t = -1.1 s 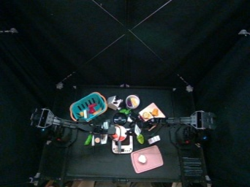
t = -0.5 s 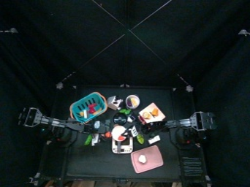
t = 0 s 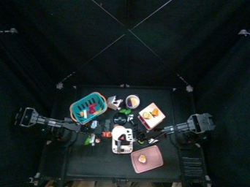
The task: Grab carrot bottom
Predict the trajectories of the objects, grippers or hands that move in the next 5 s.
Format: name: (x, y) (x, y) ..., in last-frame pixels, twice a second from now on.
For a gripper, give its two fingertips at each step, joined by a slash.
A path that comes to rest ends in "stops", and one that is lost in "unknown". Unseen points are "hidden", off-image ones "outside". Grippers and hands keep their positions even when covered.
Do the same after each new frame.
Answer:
white slotted spatula: (131, 135) (128, 135) (128, 135) (128, 135) (127, 134) (126, 134) (126, 135) (123, 140) (122, 140) stops
robot's right gripper: (119, 138)/(124, 137) (116, 140)/(122, 140) (117, 138)/(123, 139) (117, 136)/(124, 137) (118, 135)/(124, 135) (116, 134)/(123, 133) (116, 134)/(123, 131) (117, 140)/(124, 136) (118, 141)/(124, 136) stops

